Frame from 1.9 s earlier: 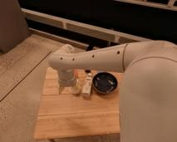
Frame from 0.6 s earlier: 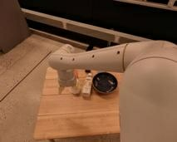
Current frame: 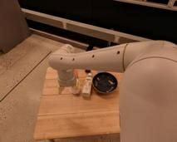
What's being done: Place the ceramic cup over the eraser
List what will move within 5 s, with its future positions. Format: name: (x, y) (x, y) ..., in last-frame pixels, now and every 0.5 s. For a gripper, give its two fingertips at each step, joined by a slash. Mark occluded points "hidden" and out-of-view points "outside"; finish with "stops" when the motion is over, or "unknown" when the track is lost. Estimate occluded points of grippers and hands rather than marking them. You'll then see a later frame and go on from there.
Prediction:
white ceramic cup: (75, 86) (75, 86) (75, 86) (75, 86) (75, 86) (75, 86) (75, 86) (75, 86) (75, 85) (75, 83) (73, 76)
robot's right gripper: (61, 93)/(79, 91) (63, 91)/(80, 87) (64, 82)/(80, 77) (66, 78)/(81, 74) (66, 79)/(81, 75) (65, 78)/(80, 74) (65, 79)/(80, 76) (67, 83)/(80, 79) (72, 84)/(79, 82) (73, 80)/(76, 79) (71, 72)/(75, 71)

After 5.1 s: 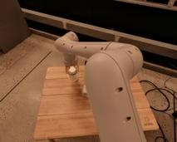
white ceramic cup: (73, 74) (74, 71) (77, 65) (82, 60) (87, 56) (91, 56) (91, 56) (88, 57) (88, 58) (88, 61) (88, 64)
robot's right gripper: (71, 71)/(75, 70) (72, 68)/(76, 67) (77, 63)/(80, 62) (81, 53)/(84, 53) (87, 51)/(90, 52) (91, 54)/(94, 54) (89, 54)/(92, 54) (87, 55)/(90, 55) (87, 56)/(90, 56) (87, 60)/(90, 60) (88, 63)/(91, 63)

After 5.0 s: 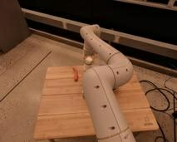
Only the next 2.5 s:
robot's right gripper: (88, 63)/(91, 63) (87, 64)/(90, 64) (87, 63)/(91, 63) (85, 63)/(91, 63) (85, 64)/(92, 63) (81, 63)/(96, 63)

